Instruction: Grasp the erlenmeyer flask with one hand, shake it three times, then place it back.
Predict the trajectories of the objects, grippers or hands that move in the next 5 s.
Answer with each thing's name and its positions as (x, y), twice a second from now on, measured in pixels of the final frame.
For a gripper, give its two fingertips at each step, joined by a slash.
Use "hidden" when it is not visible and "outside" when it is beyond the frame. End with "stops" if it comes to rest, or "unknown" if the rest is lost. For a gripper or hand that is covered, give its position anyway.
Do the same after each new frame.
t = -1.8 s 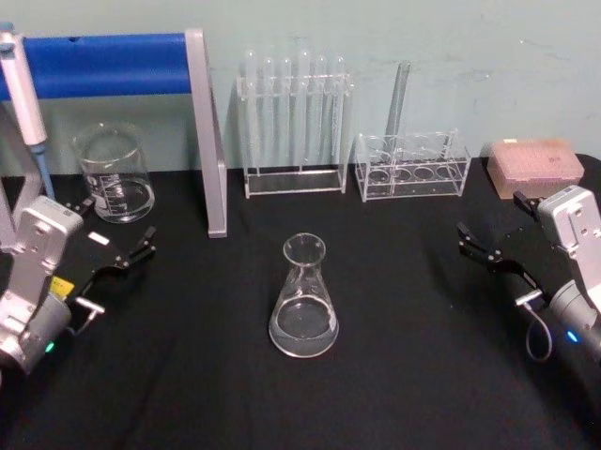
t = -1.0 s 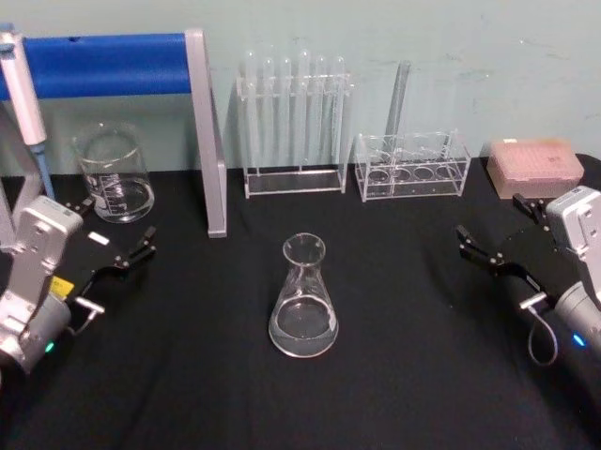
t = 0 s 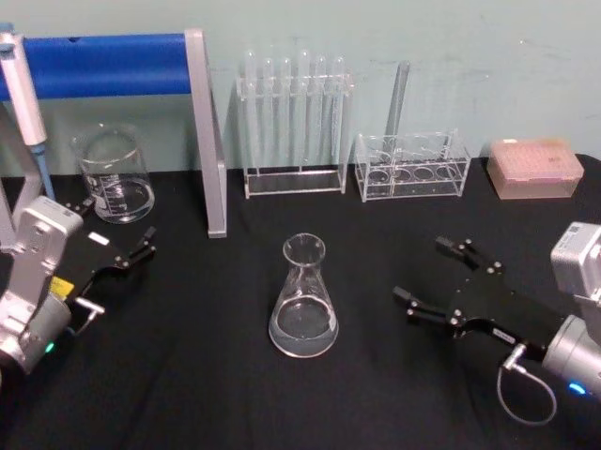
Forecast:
robot's right gripper: (403, 292)/(444, 245) (359, 311)/(392, 263) (337, 303)/(368, 258) (316, 297)/(345, 251) (301, 295)/(329, 247) (291, 292)/(319, 245) (281, 289)/(310, 243) (281, 289)/(310, 243) (282, 289)/(311, 243) (285, 282)/(306, 248) (289, 275)/(302, 254)

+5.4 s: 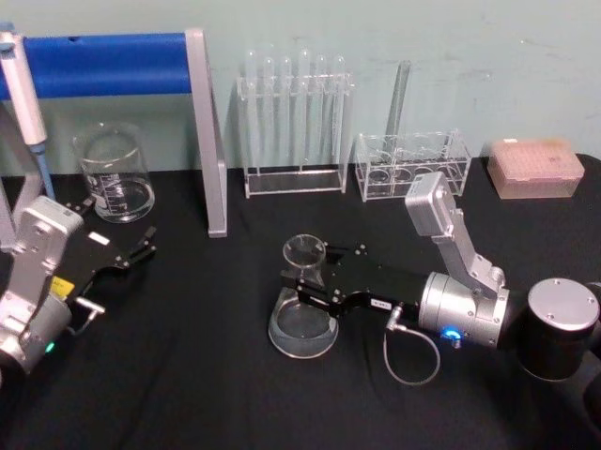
glass erlenmeyer flask: (303, 301) (301, 283) (325, 212) (386, 188) (384, 184) (379, 184) (394, 182) (410, 179) (443, 179) (386, 184) (289, 207)
robot's right gripper: (289, 275)/(302, 254) (282, 261)/(296, 241) (316, 178)/(339, 163) (383, 147)/(409, 137) (399, 146)/(426, 137) (314, 165)/(338, 151) (227, 197)/(249, 178) (323, 153)/(349, 140) (443, 143)/(474, 136) (393, 146)/(421, 136) (265, 177)/(289, 160)

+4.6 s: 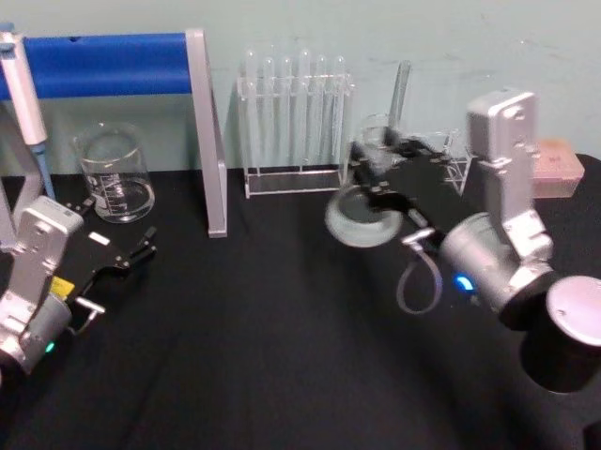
glass erlenmeyer flask: (369, 185) (269, 213) (347, 198) (424, 183) (398, 187) (305, 203) (295, 200) (389, 185) (393, 186) (360, 193) (296, 207)
robot's right gripper: (365, 150)/(392, 139) (256, 180)/(280, 163) (303, 159)/(329, 145) (429, 143)/(459, 135) (424, 142)/(453, 134) (287, 169)/(311, 154) (269, 173)/(292, 157) (379, 148)/(406, 138) (443, 147)/(472, 140) (342, 160)/(367, 147) (279, 174)/(302, 158)

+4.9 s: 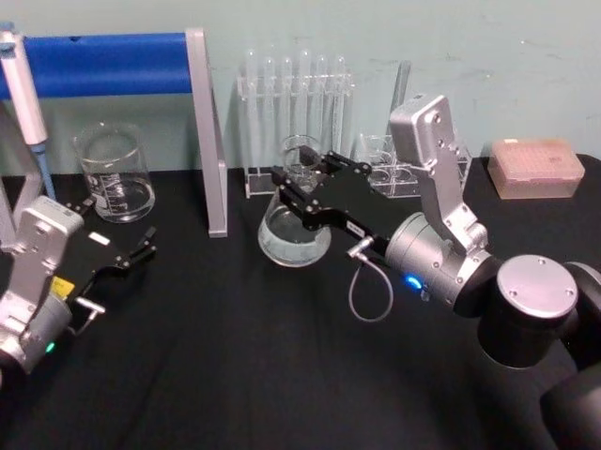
glass erlenmeyer flask: (297, 205) (294, 215) (292, 225) (293, 247) (286, 266) (285, 274) (285, 281) (287, 286) (289, 291) stops
robot's right gripper: (283, 173)/(306, 157) (277, 179)/(299, 163) (278, 194)/(299, 177) (279, 216)/(298, 198) (273, 238)/(290, 218) (271, 247)/(287, 227) (270, 254)/(285, 234) (270, 259)/(285, 239) (273, 264)/(288, 244) stops

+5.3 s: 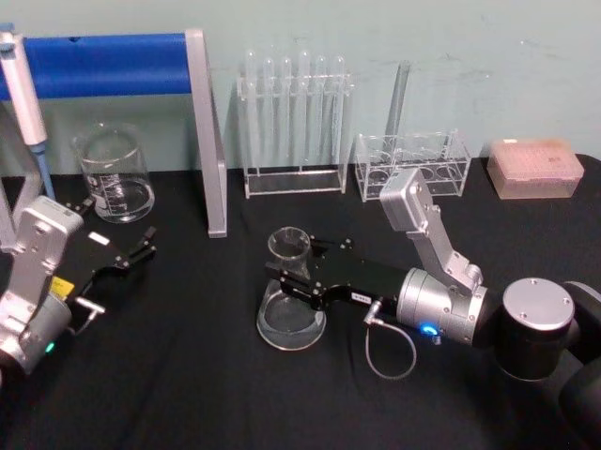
robot's right gripper: (275, 268)/(290, 248) (275, 268)/(290, 248) (271, 274)/(293, 245) (267, 281)/(300, 237) (267, 281)/(299, 237) (278, 293)/(312, 248) (320, 297)/(357, 255) (402, 225)/(454, 203) (424, 214)/(480, 202) (409, 235)/(463, 222) (408, 237)/(461, 224)

